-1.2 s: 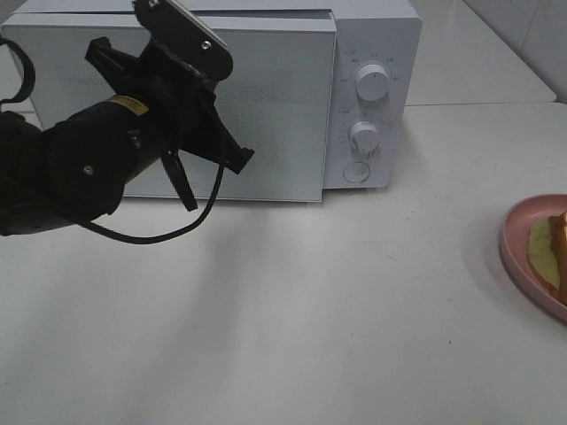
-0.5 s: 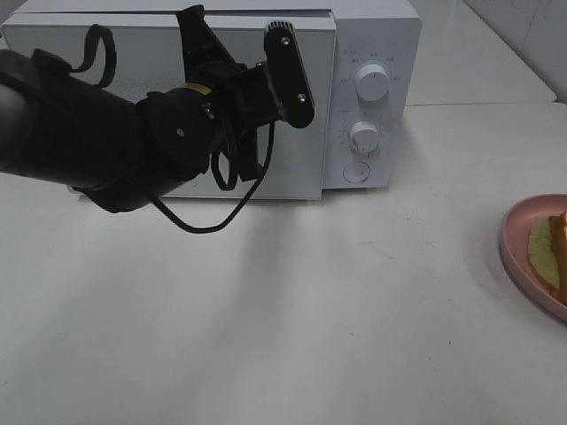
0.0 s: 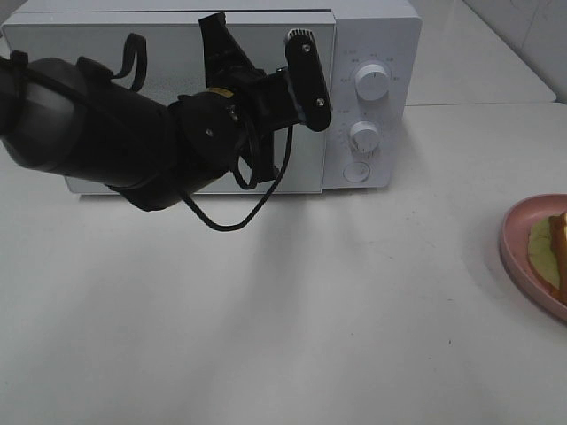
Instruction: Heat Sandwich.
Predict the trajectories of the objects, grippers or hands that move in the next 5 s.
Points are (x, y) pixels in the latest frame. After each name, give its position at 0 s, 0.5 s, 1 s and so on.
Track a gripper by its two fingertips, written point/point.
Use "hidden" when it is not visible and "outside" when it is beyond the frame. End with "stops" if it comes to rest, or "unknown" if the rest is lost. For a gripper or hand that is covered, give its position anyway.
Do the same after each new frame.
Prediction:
black robot gripper: (283, 87)/(287, 96) (281, 87)/(284, 96) (257, 82)/(261, 91) (207, 77)/(213, 85) (149, 101)/(153, 110) outside outside outside outside outside outside

